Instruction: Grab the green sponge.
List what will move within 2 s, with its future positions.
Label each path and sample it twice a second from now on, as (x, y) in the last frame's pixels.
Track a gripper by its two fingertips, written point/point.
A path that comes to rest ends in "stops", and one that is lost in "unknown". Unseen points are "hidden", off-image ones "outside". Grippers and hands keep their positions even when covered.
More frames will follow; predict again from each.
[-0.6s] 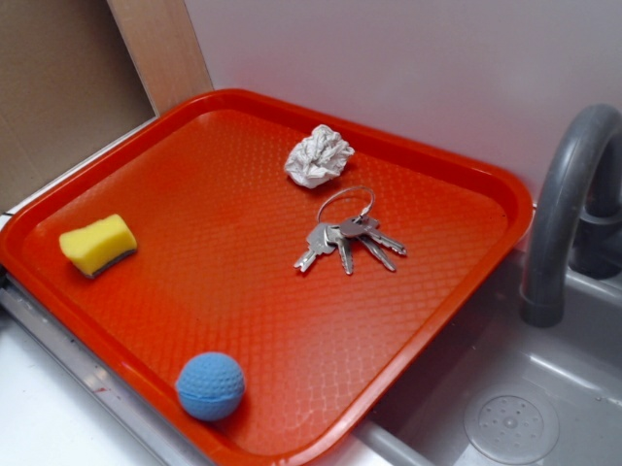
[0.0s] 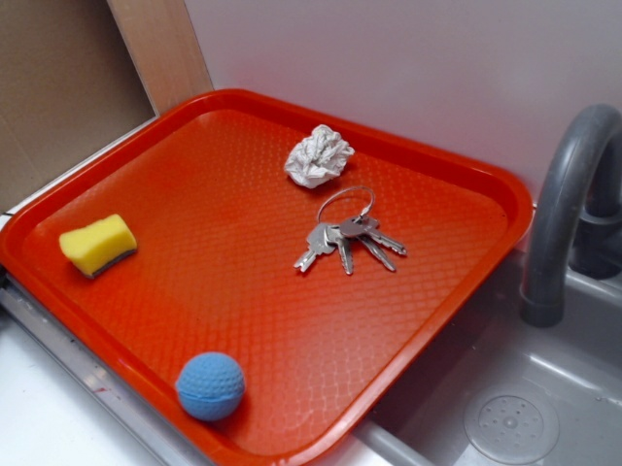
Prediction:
yellow sponge with dark scouring pad: (98, 246) (98, 246) (98, 246) (91, 255) (82, 257)
robot's right gripper: outside outside/(21, 130) (93, 196)/(117, 229) (101, 258)/(121, 299) (96, 267)/(109, 296)

